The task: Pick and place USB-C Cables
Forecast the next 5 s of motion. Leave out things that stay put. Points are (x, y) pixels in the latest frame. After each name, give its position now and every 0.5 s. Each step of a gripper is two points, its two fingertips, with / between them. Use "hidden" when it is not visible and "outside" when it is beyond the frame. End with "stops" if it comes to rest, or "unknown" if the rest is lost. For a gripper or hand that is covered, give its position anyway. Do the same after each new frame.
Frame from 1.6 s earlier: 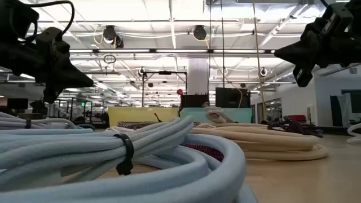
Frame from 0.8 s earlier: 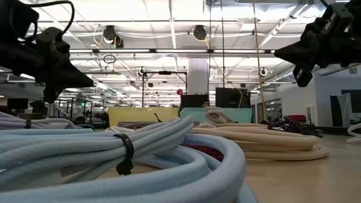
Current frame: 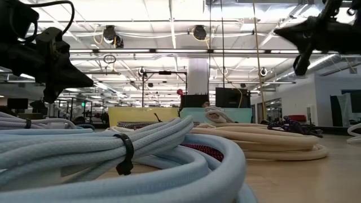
black-and-white braided cable: (155, 125) (155, 125) (155, 125) (155, 125) (155, 125) (155, 125) (155, 123) (156, 118) (157, 114) (186, 69) (196, 85)
robot's left gripper: (93, 86)/(93, 84) (93, 86)/(93, 84) (96, 80)/(96, 78) (93, 14)/(93, 12) outside (141, 99)/(140, 99) (167, 101)/(168, 97) (162, 124)/(163, 123) (153, 122)/(153, 122) (196, 65)/(197, 64) (208, 90)/(209, 89)
robot's right gripper: (273, 32)/(273, 32) outside outside outside outside outside outside outside outside outside outside

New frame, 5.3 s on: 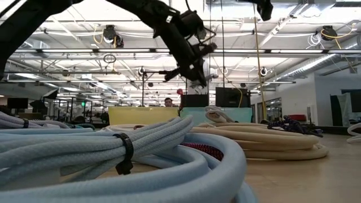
black-and-white braided cable: (202, 81) (185, 2) hidden hidden hidden hidden hidden (216, 94) (215, 99) hidden hidden
robot's left gripper: (205, 85)/(206, 84) (195, 1)/(196, 0) outside outside outside outside (166, 1)/outside outside outside (126, 2)/outside (90, 73)/(91, 68)
robot's right gripper: outside outside outside outside outside outside (193, 14)/(193, 15) (211, 87)/(211, 88) (215, 103)/(216, 103) (197, 88)/(208, 92) outside

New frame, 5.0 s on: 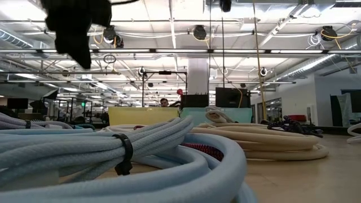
white coiled cable: (129, 130) (129, 130) (129, 130) (129, 130) (112, 121) (135, 100) (150, 96) (151, 108) hidden hidden hidden
red-and-black braided cable: (186, 148) (186, 148) (186, 148) (186, 148) (204, 150) stops
robot's left gripper: (90, 73)/(91, 68) (127, 105)/(132, 103) (126, 103)/(135, 105) (112, 125)/(125, 134) (101, 121)/(102, 122) (126, 71)/(129, 71) (134, 109)/(136, 109) (134, 109)/(143, 110) (136, 62)/(144, 61) (53, 46)/(63, 45) (14, 108)/(28, 114)

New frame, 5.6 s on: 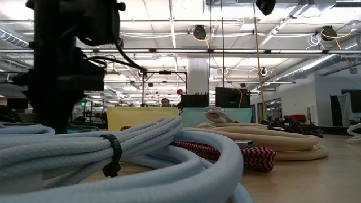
black-and-teal braided cable: (71, 128) (114, 67) hidden hidden hidden hidden hidden (235, 83) (232, 101) hidden hidden
robot's left gripper: (47, 131)/(55, 134) (125, 62)/(126, 61) outside outside outside outside (166, 2)/outside (157, 3)/outside (158, 4)/outside (154, 12)/outside (160, 47)/(165, 38)
robot's right gripper: outside outside outside outside outside outside (205, 40)/(205, 40) (220, 79)/(220, 79) (219, 101)/(220, 101) (205, 73)/(212, 81) outside

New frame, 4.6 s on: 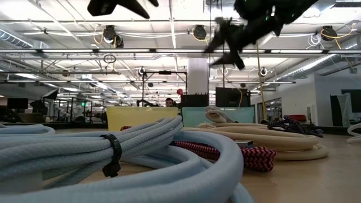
off-white bundled cable: (221, 118) (221, 118) (221, 118) (221, 118) (221, 118) (223, 118) (230, 119) (220, 86) (220, 80) (227, 103) hidden
robot's left gripper: (150, 19)/(159, 8) (168, 68)/(173, 60) (212, 77)/(218, 71) (191, 77)/(197, 70) (170, 17)/(178, 6) outside outside outside outside outside outside
robot's right gripper: (201, 50)/(207, 62) outside (317, 16)/(309, 37) (293, 87)/(282, 98) (242, 93)/(233, 99) (232, 114)/(225, 115) (236, 133)/(229, 133) (226, 112)/(225, 112) (213, 72)/(215, 72) (225, 109)/(226, 109) (212, 100)/(220, 102)

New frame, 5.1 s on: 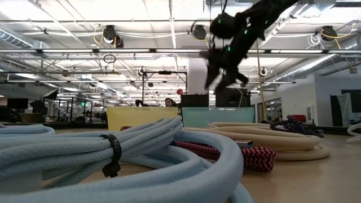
beige coiled cable: (256, 142) (256, 142) (256, 142) (256, 142) (256, 142) (256, 142) (256, 142) (256, 142) (256, 142) (252, 140) (243, 136)
red-and-black braided cable: (204, 150) (204, 150) (204, 150) (204, 150) (204, 150) (204, 150) (204, 150) (204, 150) (204, 150) (202, 150) (196, 152)
dark purple braided cable: (295, 127) (295, 127) (295, 127) (295, 127) (295, 127) (295, 127) (295, 127) (295, 127) (295, 127) (298, 129) (306, 132)
robot's left gripper: outside (171, 66)/(180, 58) (181, 84)/(189, 78) (199, 101)/(210, 96) (278, 40)/(289, 26) outside outside (204, 39)/(209, 19) (202, 94)/(208, 89) (200, 107)/(222, 96) (209, 137)/(228, 131)
robot's right gripper: (203, 86)/(211, 91) outside (338, 18)/(322, 32) (323, 26)/(311, 36) (319, 25)/(310, 35) (326, 21)/(316, 32) (327, 21)/(316, 32) (329, 24)/(318, 34) (322, 26)/(314, 35) stops

